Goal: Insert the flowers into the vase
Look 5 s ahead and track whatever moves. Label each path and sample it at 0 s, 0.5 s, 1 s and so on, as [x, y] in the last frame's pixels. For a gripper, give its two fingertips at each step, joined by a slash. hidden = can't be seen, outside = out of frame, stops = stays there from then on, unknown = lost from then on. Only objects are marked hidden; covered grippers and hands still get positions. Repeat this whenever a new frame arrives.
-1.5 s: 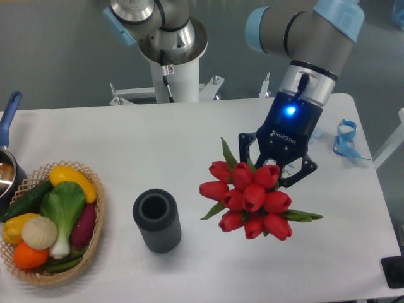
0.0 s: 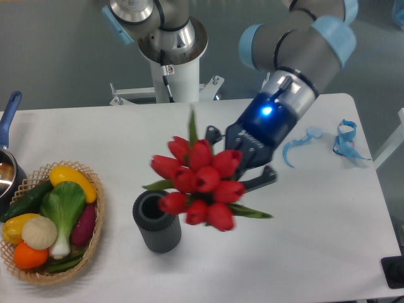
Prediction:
red tulip bouquet: [201, 184] [169, 172] [137, 159] [119, 151] [120, 149] [124, 162] [134, 180] [144, 189] [154, 197] [143, 202] [141, 202]
gripper: [219, 203]/[209, 195] [128, 200]/[123, 191] [119, 187]/[114, 177] [128, 177]/[122, 169] [123, 178]/[118, 169] [122, 177]/[117, 168] [142, 205]/[135, 193] [156, 211]/[142, 190] [178, 219]/[153, 186] [203, 211]/[177, 184] [307, 145]/[268, 135]

